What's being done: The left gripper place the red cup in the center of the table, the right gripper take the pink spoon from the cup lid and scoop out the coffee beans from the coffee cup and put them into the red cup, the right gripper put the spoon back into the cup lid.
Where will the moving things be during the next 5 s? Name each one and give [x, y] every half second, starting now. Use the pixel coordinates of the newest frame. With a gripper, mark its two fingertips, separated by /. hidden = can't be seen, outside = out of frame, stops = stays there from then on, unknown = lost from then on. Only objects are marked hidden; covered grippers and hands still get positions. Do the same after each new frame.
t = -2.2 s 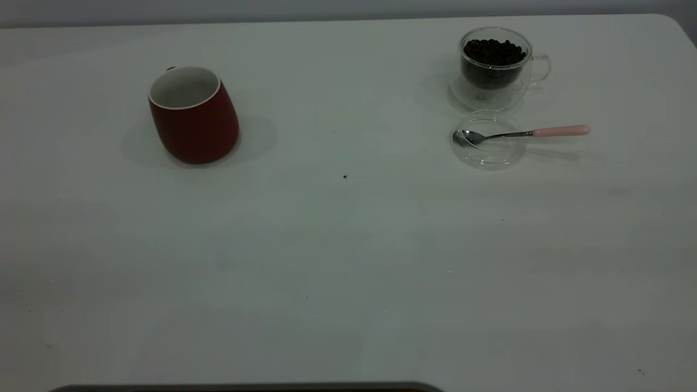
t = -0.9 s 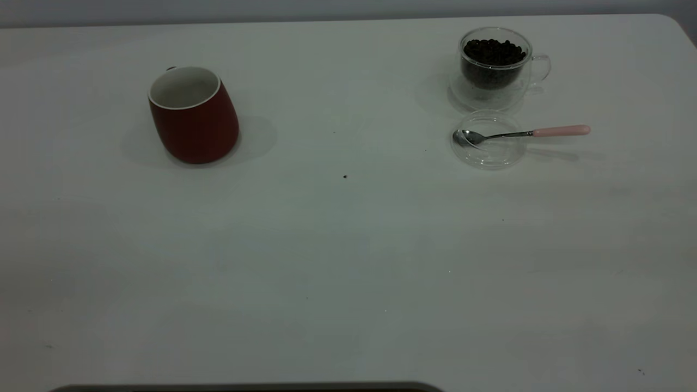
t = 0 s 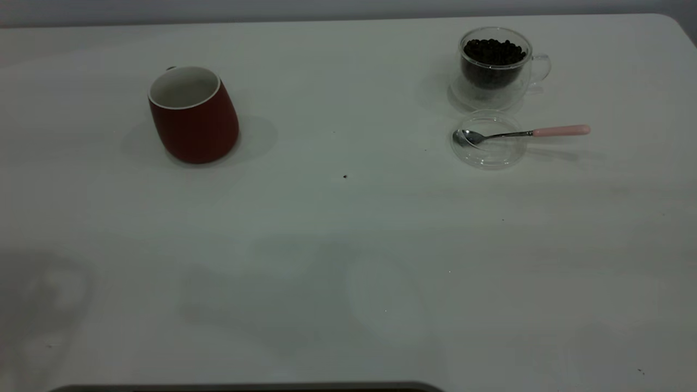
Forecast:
red cup: [194, 114] [194, 114] [194, 114] [211, 112] [273, 111] [301, 113] [314, 114] stops
robot's left gripper: outside outside [70, 65]/[95, 87] [165, 91]/[161, 123] [231, 88]/[225, 122] [272, 92]/[269, 127] [141, 6]/[160, 34] outside outside outside outside

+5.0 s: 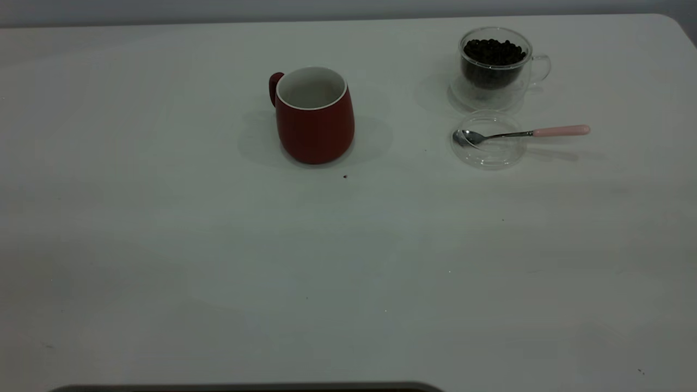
pink-handled spoon: [522, 134] [522, 134] [522, 134] [522, 134] [522, 134] [522, 134] [522, 134] [522, 134] [522, 134] [522, 134] [534, 126]
robot's right gripper: outside outside outside outside outside [617, 67]/[664, 73] [620, 76]/[644, 103] [591, 112]/[605, 142] [553, 115]/[563, 145] [542, 120]/[550, 145] [560, 128]/[562, 133]

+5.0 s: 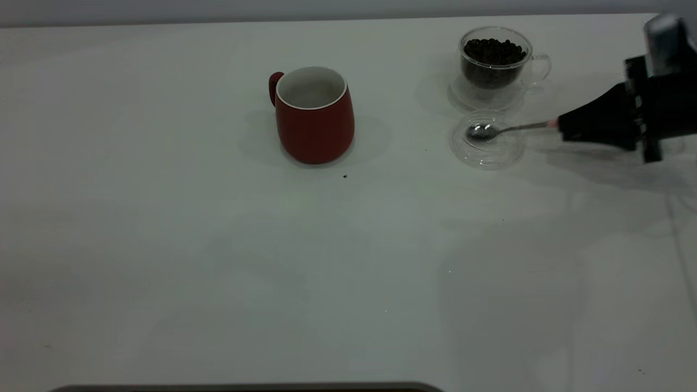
pink-handled spoon: [534, 126] [538, 40] [539, 17] [538, 43] [540, 45] [544, 41] [560, 25] [501, 19] [400, 26] [364, 40] [359, 55]
spoonful of coffee beans: [490, 52] [490, 52] [489, 53] [487, 53] [487, 52] [489, 50] [504, 28] [447, 22] [343, 35] [309, 58] [306, 83]
robot's right gripper: [560, 128]/[562, 133] [601, 43]/[603, 48] [575, 18]/[577, 23] [566, 45]/[569, 50] [563, 49]/[565, 54] [572, 38]/[573, 45] [598, 16]/[598, 23] [544, 20]/[545, 27] [436, 11]/[438, 18] [375, 45]/[378, 51] [385, 52]/[389, 55]

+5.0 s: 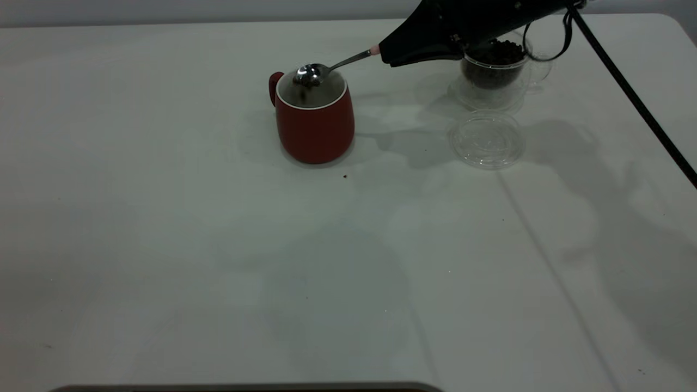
pink-handled spoon: [358, 57] [454, 35] [540, 37] [549, 96] [537, 112] [531, 121] [520, 130] stops
robot's right gripper: [386, 52]/[390, 54] [416, 6]/[419, 8] [587, 23]/[590, 27] [577, 105]/[580, 109] [564, 111]/[567, 115] [560, 116]/[566, 124] [557, 111]/[573, 130] [563, 93]/[583, 111] outside/[561, 7] outside outside

